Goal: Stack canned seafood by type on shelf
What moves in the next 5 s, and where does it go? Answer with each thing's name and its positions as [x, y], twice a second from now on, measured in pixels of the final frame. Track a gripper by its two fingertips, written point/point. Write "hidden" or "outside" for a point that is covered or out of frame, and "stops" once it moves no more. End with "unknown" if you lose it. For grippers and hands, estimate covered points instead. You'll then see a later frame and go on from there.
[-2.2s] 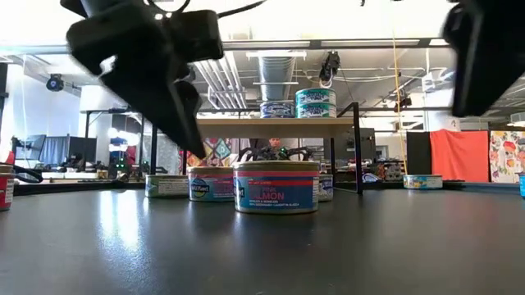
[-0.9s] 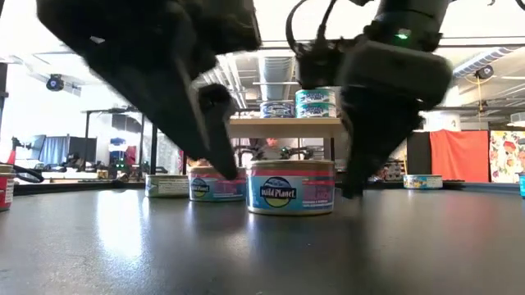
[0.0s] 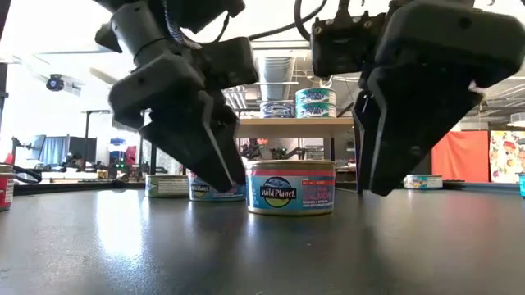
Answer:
blue and pink salmon can: [290, 188] [290, 188] [296, 188] [280, 141] [264, 94] [249, 47] [249, 71] [253, 95] [266, 99] [270, 104] [272, 107]
left gripper: [226, 191]/[244, 184] [247, 198]/[266, 182] [286, 206]/[281, 184] [277, 153]/[269, 145] [268, 100]/[256, 106] [258, 47]/[243, 67] [259, 72]/[243, 87] [263, 98]/[245, 106] [277, 102]/[256, 108] [280, 109]/[258, 114] [279, 112]/[258, 116]
right gripper: [380, 195]/[365, 188] [332, 197]/[330, 188] [326, 197]/[322, 188] [319, 139]/[318, 133] [313, 81]/[314, 77] [306, 23]/[310, 21] [287, 27]/[291, 26] [270, 38]/[273, 38] [269, 66]/[272, 65] [258, 89]/[262, 89] [261, 98]/[265, 98]

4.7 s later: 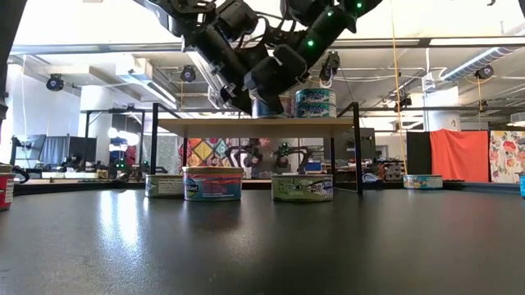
blue and pink salmon can: [212, 184] [212, 184] [212, 184] [212, 184] [212, 184] [212, 184] [212, 184] [212, 184] [214, 186] [215, 187] [242, 190]
left gripper: [281, 111]/[259, 116] [277, 111]/[256, 116] [266, 104]/[249, 112] [262, 113]/[244, 116] [262, 116]/[244, 118] [255, 106]/[239, 111] [208, 76]/[205, 92] [113, 115]/[139, 134] [113, 107]/[144, 133] [113, 98]/[149, 132] [142, 73]/[156, 98]
right gripper: [253, 98]/[258, 98] [265, 98]/[269, 98] [272, 97]/[276, 97] [275, 80]/[278, 80] [276, 97]/[280, 96] [269, 84]/[273, 83] [251, 45]/[255, 45] [225, 84]/[231, 83] [224, 114]/[230, 113] [224, 144]/[230, 144] [249, 149]/[252, 147]

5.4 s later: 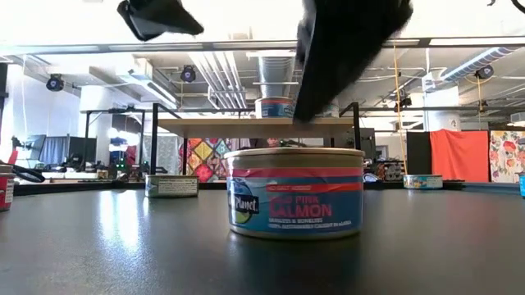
blue and pink salmon can: [294, 193] [294, 193] [290, 193] [261, 193] [261, 193] [242, 193] [241, 193] [240, 193] [238, 193] [243, 192] [244, 192]
left gripper: [202, 31]/[164, 33] [194, 52]/[177, 49] [121, 194]/[198, 184] [154, 229]/[206, 191] [133, 236]/[208, 193] [133, 235]/[212, 193] [130, 236]/[202, 195] [128, 237]/[192, 198] [132, 237]/[195, 197] [148, 233]/[204, 195] [153, 226]/[217, 191]
right gripper: [301, 123]/[297, 116] [402, 137]/[395, 129] [358, 174]/[352, 169] [316, 161]/[312, 156] [381, 207]/[374, 198] [315, 190]/[308, 182] [332, 197]/[325, 189] [349, 203]/[342, 196] [319, 194]/[312, 186] [311, 201]/[304, 193] [322, 215]/[315, 207]

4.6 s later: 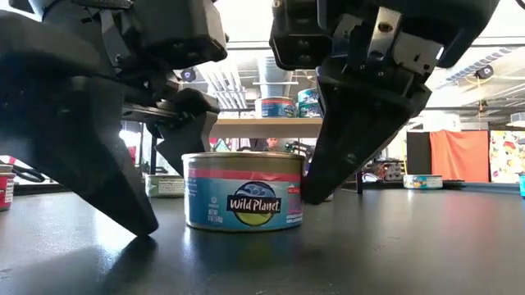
blue and pink salmon can: [244, 192] [244, 192] [253, 193] [269, 186] [265, 78] [258, 55] [263, 63] [273, 75] [274, 86] stops
left gripper: [150, 233]/[205, 195] [153, 225]/[219, 190] [200, 233]/[240, 194] [251, 227]/[249, 189] [268, 91]/[241, 106] [268, 58]/[243, 79] [272, 67]/[251, 80] [278, 82]/[261, 85] [277, 96]/[260, 97] stops
right gripper: [312, 203]/[304, 195] [323, 217]/[317, 209] [331, 221]/[325, 213] [341, 217]/[334, 210] [351, 69]/[354, 65] [320, 24]/[325, 23] [300, 28]/[304, 28] [287, 39]/[290, 39] [280, 60]/[283, 60] [273, 71]/[276, 71] [274, 73]/[278, 74]

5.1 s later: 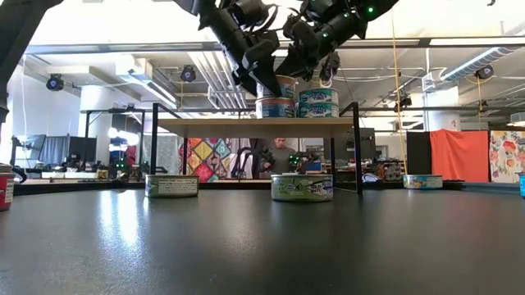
left gripper: [281, 96]/[261, 98] [281, 96]/[260, 98] [279, 96]/[259, 99] [270, 78]/[255, 85] [259, 30]/[249, 48] outside outside [304, 21]/[274, 48] [301, 18]/[262, 54] [267, 54]/[229, 90] [214, 119]/[189, 143]
right gripper: [275, 74]/[278, 75] [275, 75]/[279, 75] [276, 76]/[279, 76] [276, 77]/[279, 78] [277, 78]/[281, 79] [288, 44]/[292, 45] [299, 10]/[303, 11] [380, 43]/[378, 35] [396, 87]/[397, 83] [351, 110]/[356, 112] [304, 131]/[308, 134]

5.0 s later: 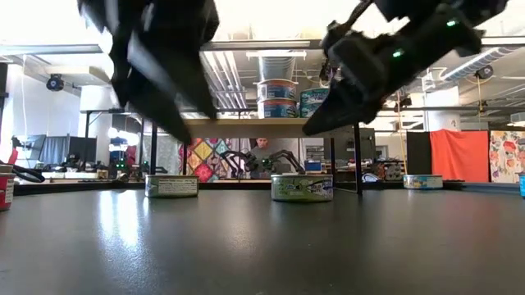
green albacore tuna can: [302, 188] [297, 188] [311, 190] [308, 191] [295, 192] [275, 193] [282, 193] [286, 193] [282, 175] [270, 129] [249, 86]
left gripper: [214, 119]/[189, 143] [169, 143]/[152, 161] [208, 134]/[192, 157] [244, 171]/[215, 186] [270, 205]/[232, 203] [285, 211]/[245, 203] [296, 210]/[252, 203] [304, 209]/[259, 202] [302, 188]/[259, 184] [285, 137]/[251, 142] [260, 88]/[234, 99]
right gripper: [304, 131]/[308, 134] [296, 172]/[301, 173] [323, 160]/[329, 161] [346, 165]/[348, 164] [338, 197]/[334, 193] [323, 206]/[319, 202] [330, 208]/[326, 203] [333, 208]/[329, 203] [330, 188]/[328, 184] [321, 137]/[324, 135] [304, 82]/[310, 82]

